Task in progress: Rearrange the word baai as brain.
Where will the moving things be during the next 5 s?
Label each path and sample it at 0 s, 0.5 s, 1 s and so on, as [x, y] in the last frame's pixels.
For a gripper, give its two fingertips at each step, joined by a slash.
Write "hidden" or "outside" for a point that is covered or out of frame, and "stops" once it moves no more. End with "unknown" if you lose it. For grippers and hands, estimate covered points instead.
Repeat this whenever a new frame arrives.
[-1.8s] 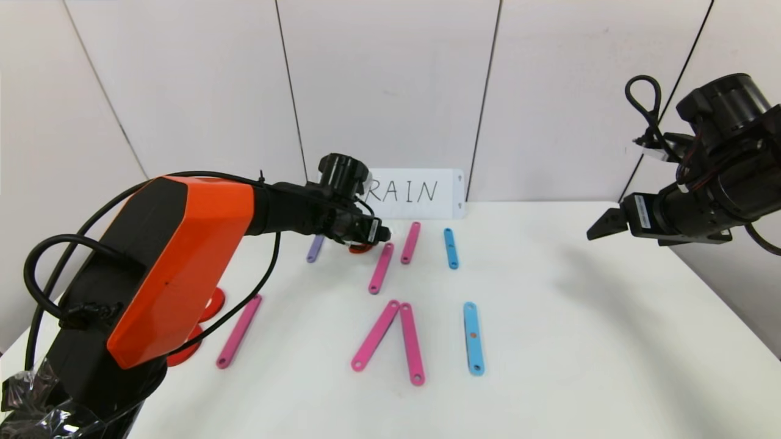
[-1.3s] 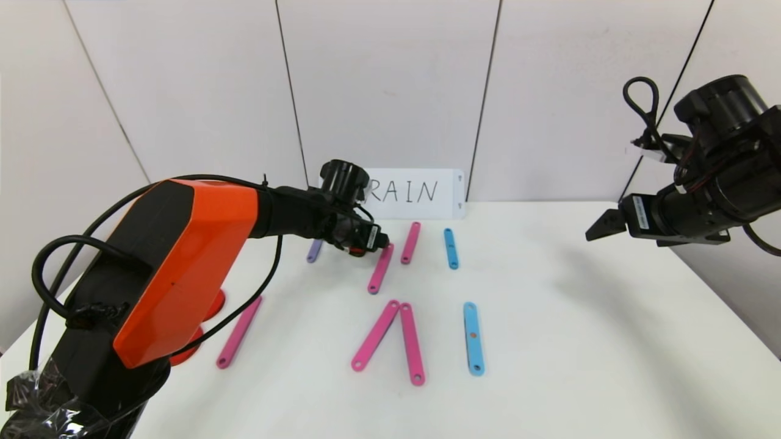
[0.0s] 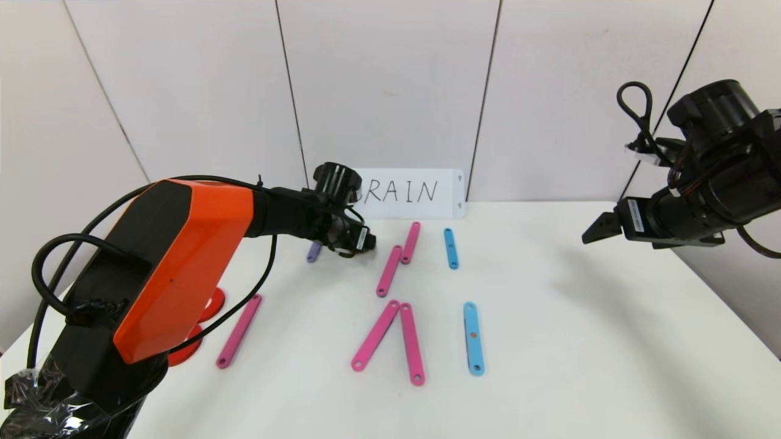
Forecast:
small red curved piece: hidden hidden hidden hidden hidden hidden [358, 245] [329, 249] [306, 272] [283, 296] [260, 321]
robot's left gripper: [331, 234]/[371, 243] [331, 233]/[371, 242] [339, 235]/[379, 245] [340, 236]/[380, 246] [351, 241]/[371, 246] [359, 245]/[365, 246] [356, 237]/[363, 238] [332, 242]/[339, 243] [286, 271]/[295, 273] [266, 303]/[275, 304] [269, 315]/[278, 316]
robot's right gripper: [592, 238]/[656, 243] [590, 239]/[654, 244] [588, 240]/[653, 245] [588, 240]/[653, 245] [589, 242]/[654, 245] [589, 242]/[654, 246] [588, 242]/[653, 246] [584, 244]/[649, 246] [578, 249]/[642, 250] stops

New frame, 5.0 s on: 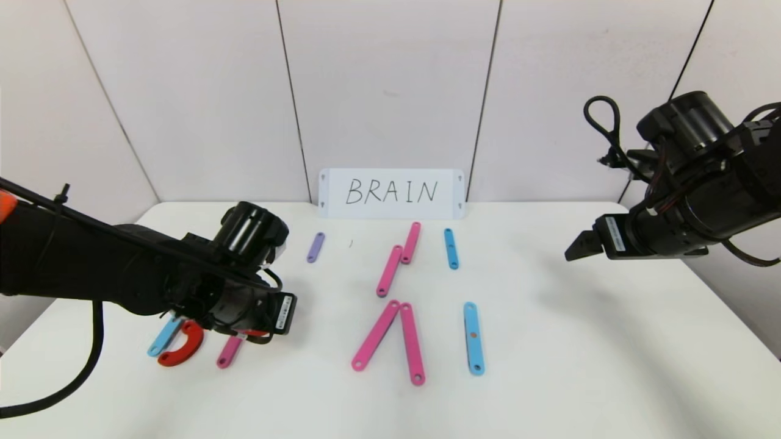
robot's left gripper: [269, 315]/[278, 316] [280, 309]/[289, 310] [275, 311]/[284, 312] [271, 315]/[279, 316] [273, 318]/[281, 318] [263, 316]/[293, 318] [264, 308]/[317, 314] [273, 277]/[325, 285] [299, 234]/[345, 238] [288, 242]/[331, 244] [293, 247]/[337, 244]

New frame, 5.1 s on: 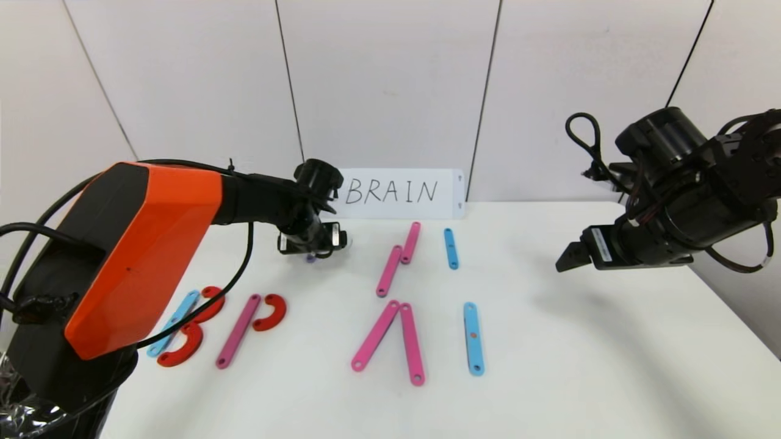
short purple strip: [315, 248] [315, 248] [316, 248] [317, 248] [317, 247] [302, 242] [265, 279] [254, 322] [250, 344] [251, 354] [254, 355]
robot's left gripper: [295, 247]/[338, 244] [297, 249]/[340, 246] [297, 249]/[340, 246] [305, 249]/[330, 247] [315, 249]/[319, 249] [301, 239]/[305, 238] [262, 271]/[267, 270] [249, 320]/[255, 317] [245, 343]/[251, 339] [246, 353]/[253, 350] [257, 350]/[263, 347]

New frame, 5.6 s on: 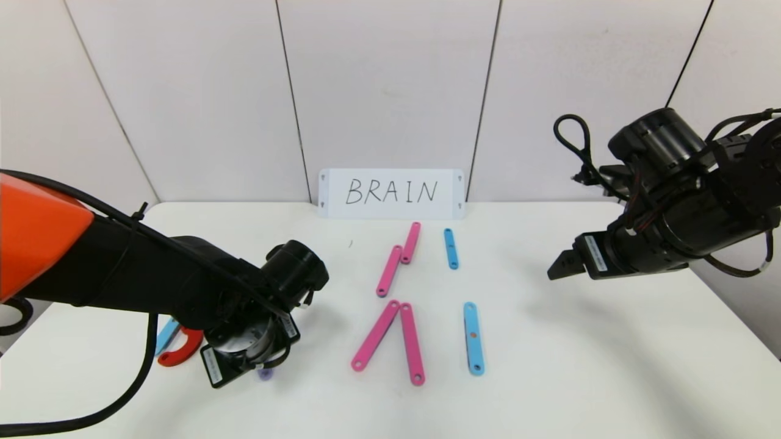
robot's left gripper: [255, 352]/[261, 348] [250, 359]/[273, 346] [227, 360]/[290, 330] [194, 332]/[262, 304] [202, 323]/[265, 299] [203, 323]/[262, 300] [218, 314]/[272, 296] [220, 317]/[273, 300] [223, 318]/[276, 301] [231, 321]/[284, 305] [235, 322]/[288, 307]

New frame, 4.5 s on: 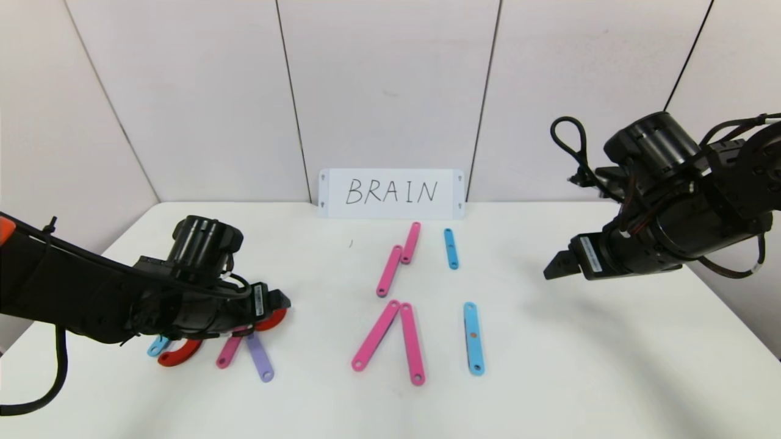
robot's left gripper: [231, 321]/[284, 305] [235, 322]/[289, 307] [239, 322]/[292, 308] [240, 322]/[293, 308] [233, 308]/[285, 294] [213, 255]/[269, 251] [196, 232]/[258, 234] [196, 233]/[258, 236] [194, 231]/[255, 236] [173, 226]/[236, 234] [166, 222]/[229, 229]
robot's right gripper: [554, 272]/[617, 265] [554, 272]/[617, 265] [554, 272]/[617, 265] [554, 273]/[617, 265] [554, 274]/[617, 266] [551, 259]/[614, 254] [496, 206]/[549, 196] [416, 207]/[465, 200] [374, 240]/[425, 230] [367, 268]/[419, 255] [371, 282]/[421, 268]

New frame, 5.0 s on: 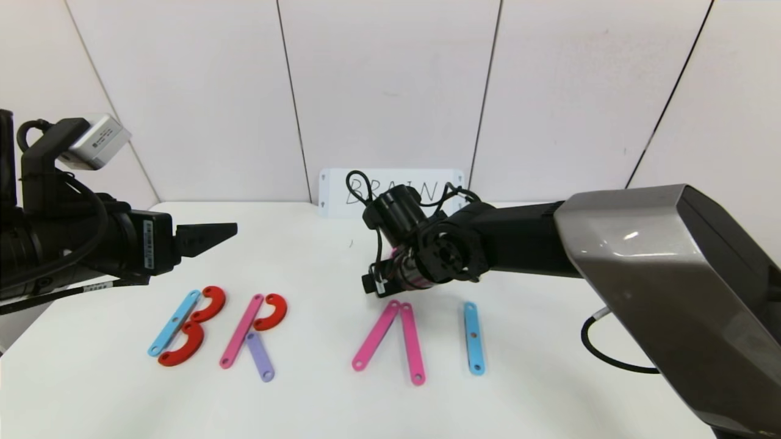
medium pink strip: [389, 271] hidden hidden hidden hidden hidden hidden [408, 259] [436, 231] [483, 236] [519, 252]
robot's left gripper: [166, 222]/[229, 229] [166, 222]/[229, 229] [166, 224]/[229, 231] [165, 224]/[228, 231] [167, 226]/[229, 234] [168, 227]/[230, 235] [170, 229]/[231, 237] [174, 232]/[235, 242] [177, 234]/[238, 245] stops
robot's right gripper: [371, 282]/[421, 268] [371, 283]/[420, 269] [367, 279]/[415, 266] [366, 284]/[414, 270] [367, 281]/[415, 268] [369, 280]/[416, 268] [381, 278]/[408, 271] [402, 264]/[409, 262] [423, 240]/[430, 239] [482, 212]/[490, 211] [533, 280]/[544, 280]

